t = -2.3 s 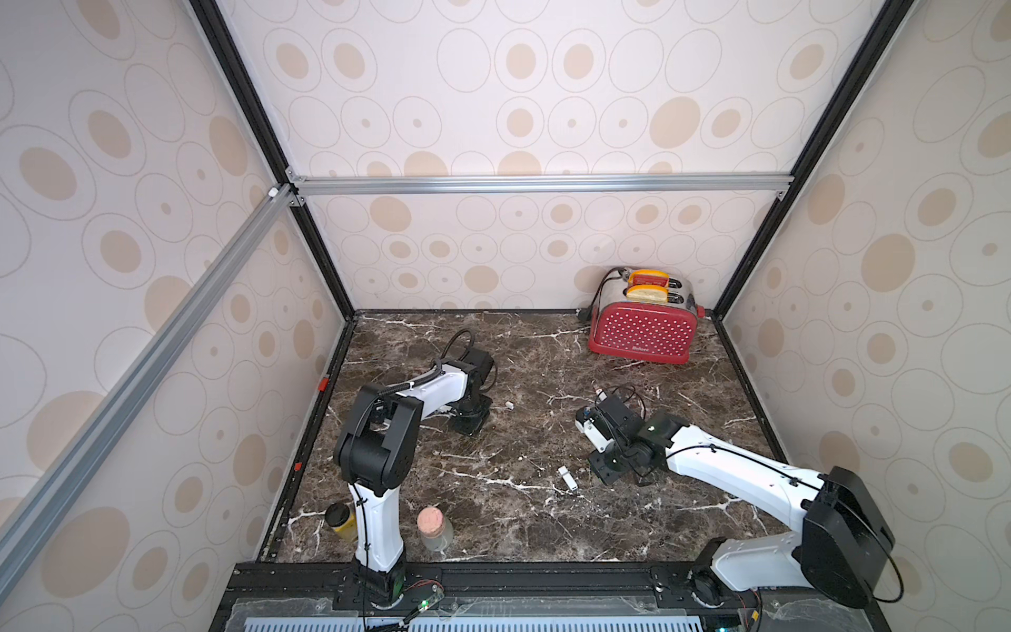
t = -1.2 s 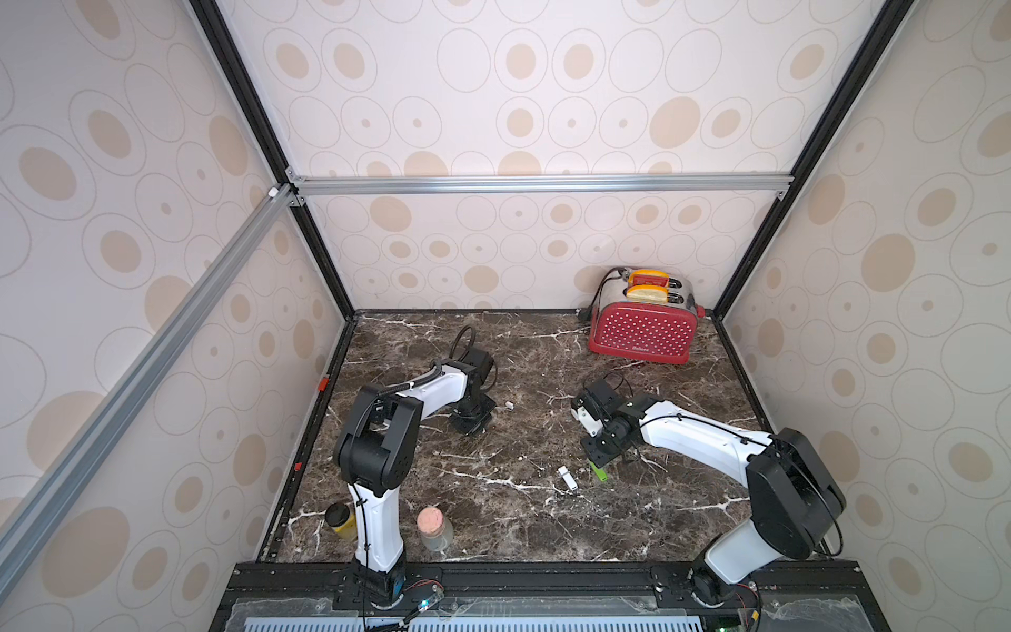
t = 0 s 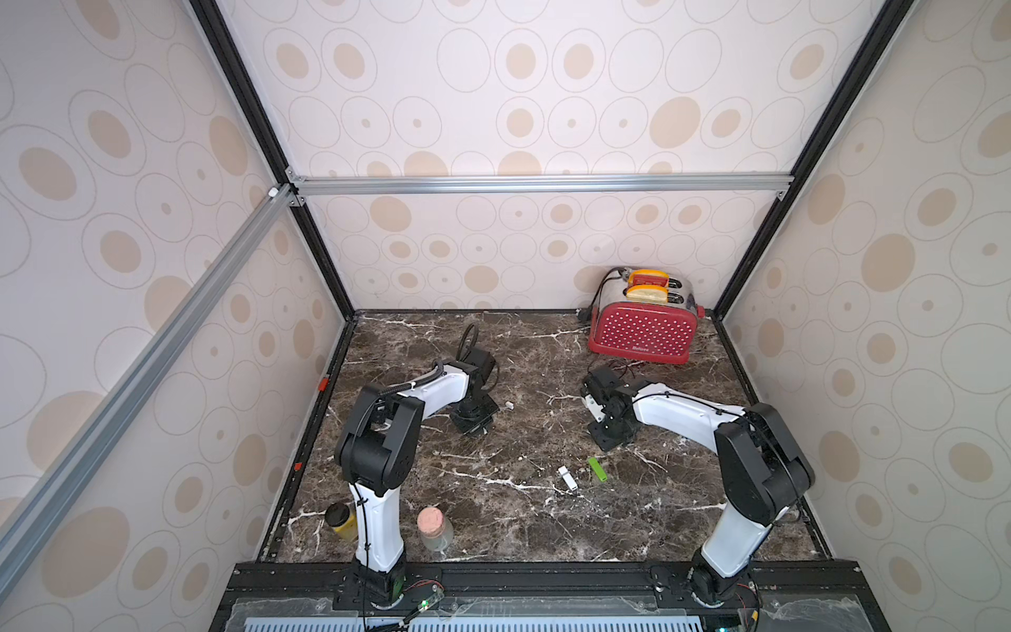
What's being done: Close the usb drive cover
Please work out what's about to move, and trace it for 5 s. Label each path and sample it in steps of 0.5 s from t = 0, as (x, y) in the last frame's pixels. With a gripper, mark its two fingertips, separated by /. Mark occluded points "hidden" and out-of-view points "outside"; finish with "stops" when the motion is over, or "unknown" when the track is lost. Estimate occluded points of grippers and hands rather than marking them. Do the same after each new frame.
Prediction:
white usb drive: hidden hidden hidden hidden hidden (582, 433) (556, 452) (531, 450) (525, 447) stops
left gripper: (471, 434)/(482, 431) (472, 434)/(482, 431) (474, 434)/(480, 433) (475, 434)/(480, 433) (476, 432)/(481, 430) (481, 421)/(486, 418) (487, 411)/(490, 406) (499, 411)/(502, 406) (510, 419)/(513, 414) (515, 425)/(518, 422) (517, 430)/(520, 427)
right gripper: (597, 447)/(608, 450) (597, 446)/(607, 448) (597, 444)/(604, 447) (597, 444)/(603, 447) (594, 444)/(600, 447) (582, 440)/(587, 445) (556, 457)/(561, 461) (532, 457)/(537, 461) (526, 453)/(531, 458) stops

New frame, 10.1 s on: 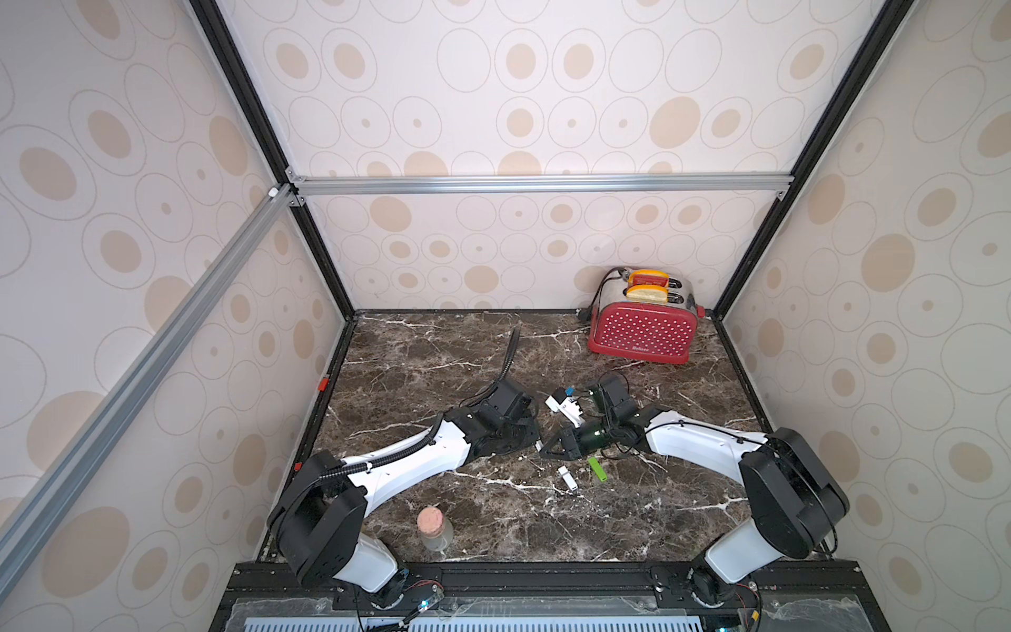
white usb drive: (540, 447) (544, 447) (547, 447) (548, 437) (548, 408) (562, 415) (592, 438) hidden hidden (600, 442) (600, 442)
left gripper: (536, 441)/(539, 438) (541, 441)/(544, 438) (544, 441)/(547, 438) (546, 449)/(550, 444) (548, 472)/(554, 465) (515, 452)/(522, 443) (506, 455)/(513, 447) (503, 455)/(511, 447) (501, 453)/(510, 446) (499, 442)/(510, 433) (498, 422)/(511, 412)
right gripper: (540, 452)/(545, 457) (544, 452)/(549, 457) (547, 452)/(552, 457) (549, 443)/(554, 448) (551, 416)/(556, 420) (562, 425)/(567, 430) (594, 449)/(600, 453) (597, 453)/(603, 456) (598, 451)/(607, 455) (598, 434)/(609, 439) (596, 408)/(607, 411)

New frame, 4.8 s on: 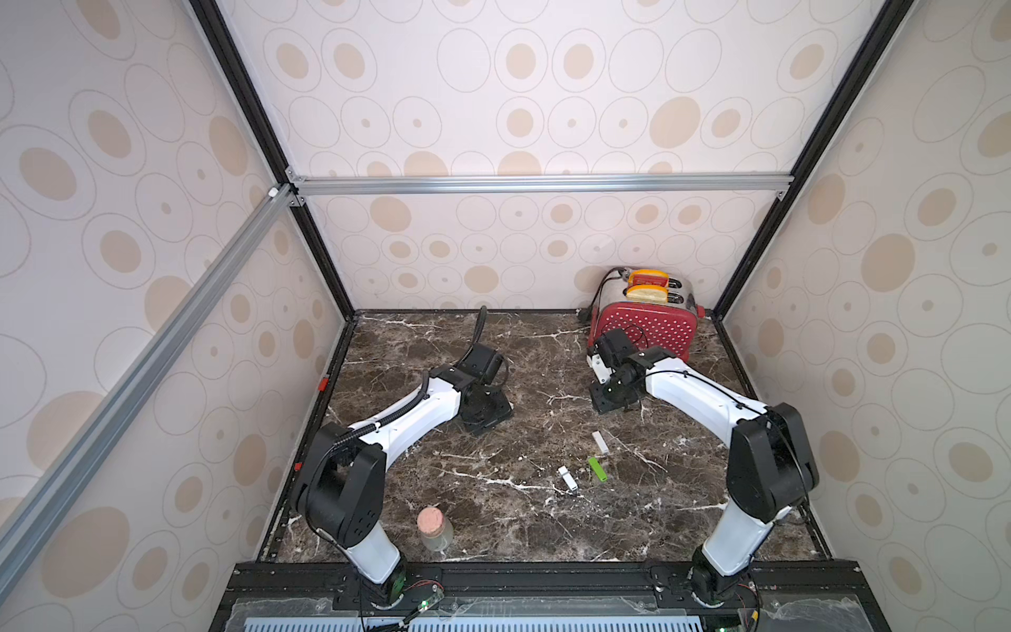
left gripper: (499, 425)/(512, 416) (494, 416)/(508, 405) (494, 409)/(510, 396) (494, 408)/(510, 396) (497, 409)/(511, 398) (499, 406)/(514, 395) (499, 408)/(515, 398) stops

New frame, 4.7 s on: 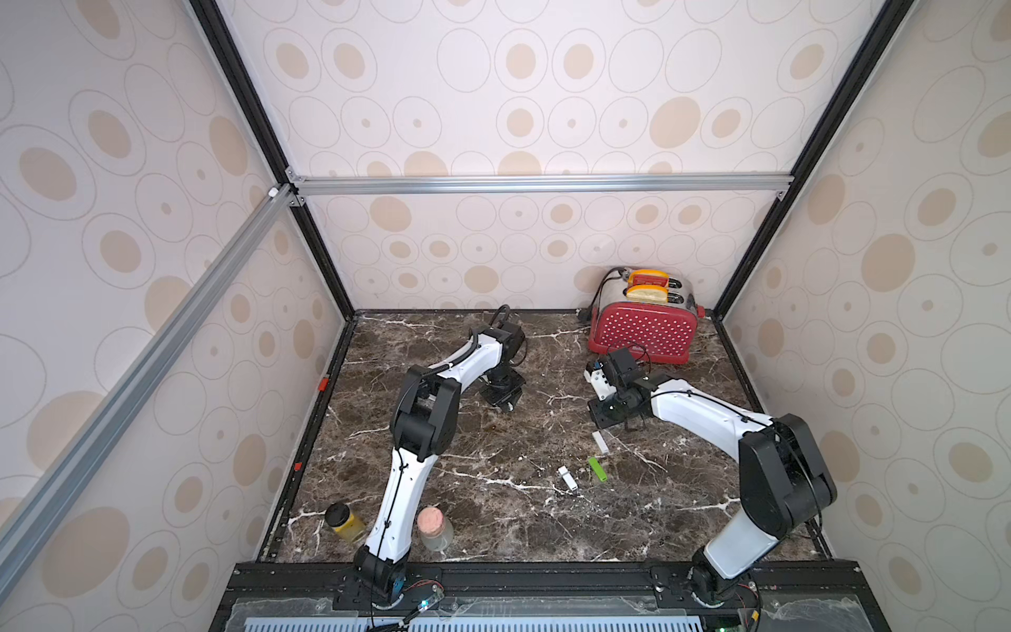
small usb drive with metal plug: hidden hidden hidden hidden hidden hidden hidden (572, 420) (556, 422) (545, 423) (542, 420)
small white usb cap: (509, 406) (509, 406) (509, 406) (509, 406) (509, 406) (509, 406) (508, 408) (507, 409) (508, 402) (520, 400) (530, 398)
left gripper: (504, 409)/(515, 404) (504, 409)/(514, 404) (504, 409)/(513, 404) (504, 409)/(513, 404) (505, 408)/(512, 404) (506, 408)/(512, 404) (505, 409)/(511, 406) (504, 409)/(511, 405) (505, 402)/(511, 399) (517, 400)/(523, 397) (527, 400)/(532, 395)
right gripper: (596, 425)/(605, 430) (592, 426)/(601, 430) (588, 426)/(598, 431) (587, 427)/(597, 431) (586, 427)/(594, 431) (585, 427)/(591, 431) (581, 424)/(586, 429) (572, 423)/(576, 428) (556, 426)/(561, 430) (545, 428)/(550, 433) (542, 425)/(547, 430)

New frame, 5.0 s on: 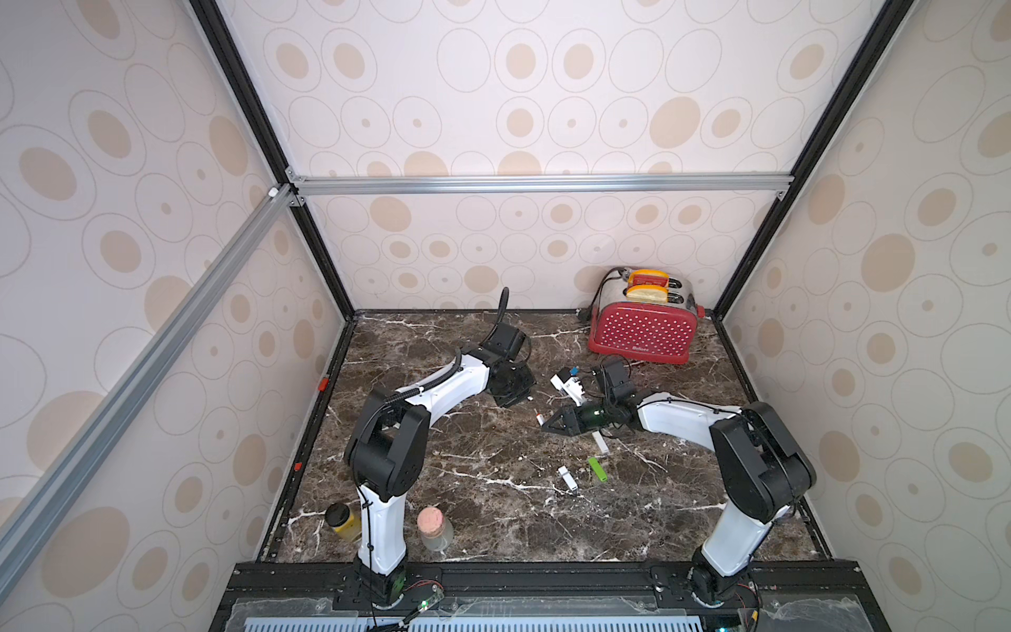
small white usb cap: (531, 398) (536, 394) (536, 401) (536, 405) (538, 408) (540, 409) (543, 412) stops
left gripper: (528, 400)/(532, 395) (532, 396)/(536, 391) (532, 403)/(537, 398) (533, 406)/(538, 402) (535, 408)/(540, 405) (537, 409)/(542, 406) (539, 412)/(544, 408) stops

